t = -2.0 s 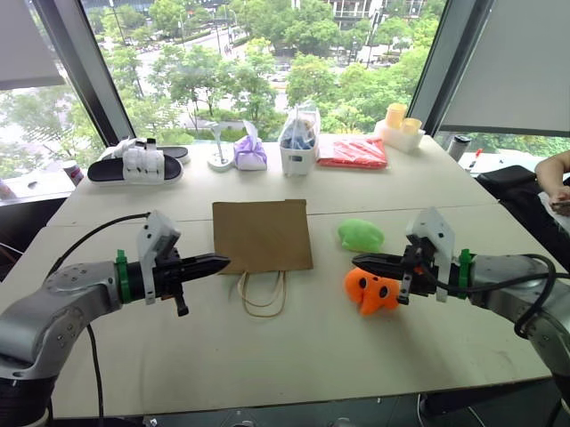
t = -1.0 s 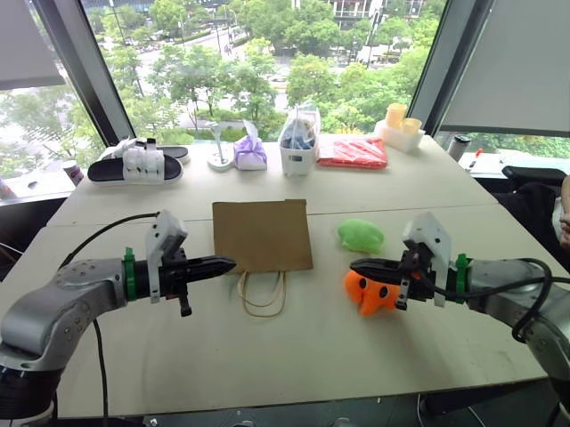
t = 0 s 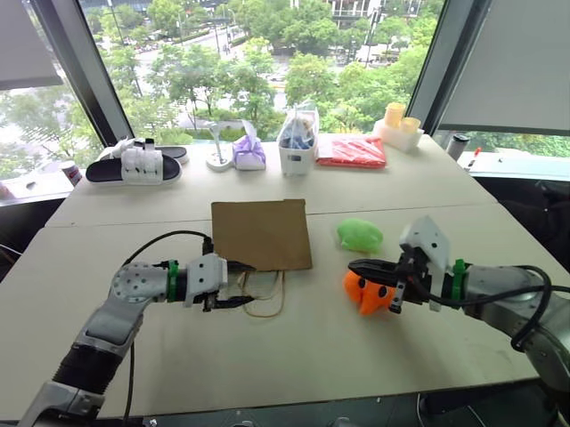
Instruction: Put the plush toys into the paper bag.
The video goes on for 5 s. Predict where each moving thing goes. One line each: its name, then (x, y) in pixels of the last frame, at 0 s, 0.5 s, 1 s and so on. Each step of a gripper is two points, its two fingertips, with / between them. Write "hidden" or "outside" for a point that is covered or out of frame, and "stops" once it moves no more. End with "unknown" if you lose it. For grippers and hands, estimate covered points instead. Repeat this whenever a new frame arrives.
brown paper bag: (263, 238) (264, 236) (266, 235) (264, 222) (262, 220) (278, 236) (283, 238) (282, 239) (282, 240) (280, 242) (276, 245)
orange plush toy: (371, 288) (370, 287) (366, 284) (364, 284) (363, 284) (364, 285) (367, 285) (360, 276) (324, 249) (277, 249) (264, 256)
left gripper: (255, 299)/(256, 269) (268, 249)/(268, 245) (280, 208)/(278, 206) (266, 128)/(264, 125) (260, 113)/(257, 110) (281, 184)/(279, 181) (278, 192)/(275, 189) (275, 191)/(273, 189) (278, 191)/(275, 189) stops
right gripper: (347, 266)/(350, 263) (312, 268)/(315, 265) (254, 251)/(256, 248) (263, 256)/(266, 254) (269, 258)/(273, 255) (303, 255)/(318, 244) (342, 279)/(369, 260) (352, 279)/(367, 268) (325, 254)/(334, 246) (268, 252)/(278, 243) (270, 253)/(287, 237)

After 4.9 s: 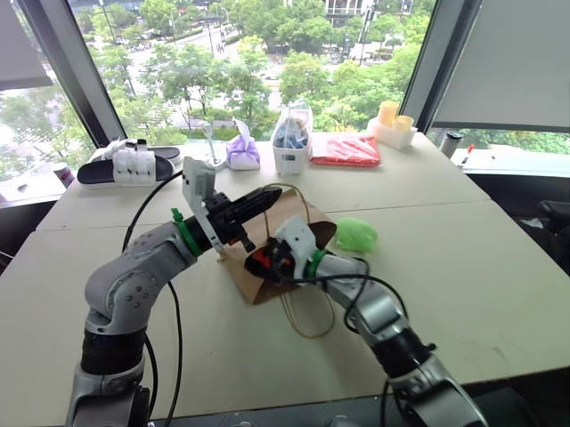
brown paper bag: (276, 245) (275, 245) (276, 245) (277, 245) (279, 245) (274, 240) (274, 240) (274, 243) (277, 244) (289, 238) (300, 232)
orange plush toy: (266, 256) (254, 257) (254, 257) (255, 257) (263, 258) (262, 252) (261, 253) (259, 256) (258, 257) hidden hidden
green plush toy: (354, 235) (354, 235) (357, 230) (360, 226) (325, 258) (288, 242) (281, 239) (279, 241) (281, 241) (292, 233) (303, 225)
left gripper: (282, 190)/(280, 188) (273, 192)/(271, 189) (274, 191)/(272, 189) (275, 190)/(273, 188) (285, 189)/(282, 187) (285, 186)/(283, 183) (282, 185)/(280, 182) (279, 185)/(276, 182) (275, 183)/(273, 181) (272, 179)/(269, 177) (268, 175)/(265, 173)
right gripper: (253, 258)/(269, 245) (338, 233)/(361, 208) (345, 231)/(362, 215) (352, 230)/(362, 222) (318, 265)/(327, 256) (273, 243)/(286, 235) (281, 253)/(298, 243) (301, 274)/(322, 261) (318, 275)/(330, 267) (326, 242)/(334, 236) (333, 208)/(337, 205)

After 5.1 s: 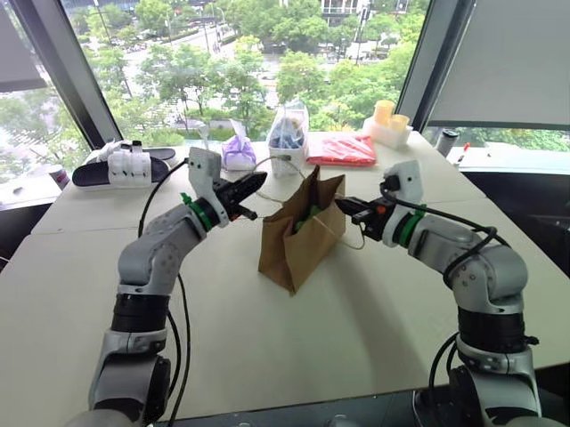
brown paper bag: (303, 231) (303, 229) (301, 229) (305, 229) (303, 224) (304, 223) (302, 222) (302, 225) (302, 224) (305, 223) (317, 219)
left gripper: (267, 174)/(265, 173) (262, 196)/(237, 188) (264, 230)/(246, 217) (289, 252)/(269, 231) (292, 243)/(267, 223) (281, 234)/(256, 216) (285, 237)/(266, 219) (288, 243)/(272, 226) (299, 235)/(276, 222) (295, 222)/(289, 220) (294, 212)/(291, 210)
right gripper: (335, 201)/(338, 198) (346, 171)/(378, 161) (383, 214)/(416, 214) (318, 231)/(321, 230) (316, 232)/(318, 230) (314, 232)/(317, 230) (313, 231)/(316, 229) (313, 228)/(315, 226) (310, 230)/(313, 228) (315, 233)/(318, 231) (391, 257)/(395, 254)

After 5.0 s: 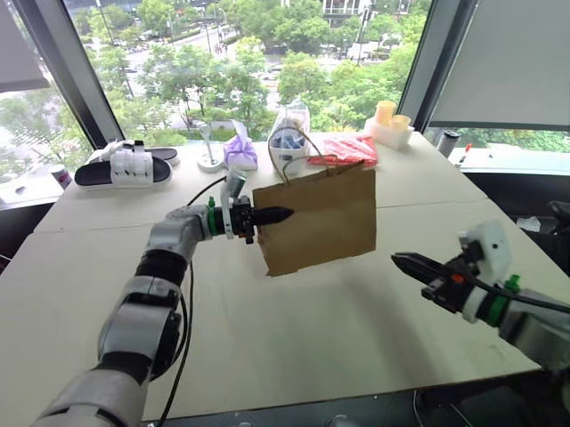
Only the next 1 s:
brown paper bag: (317, 219) (314, 257) (314, 254)
left gripper: (294, 212)/(291, 210) (292, 249)/(289, 246) (266, 254)/(259, 229)

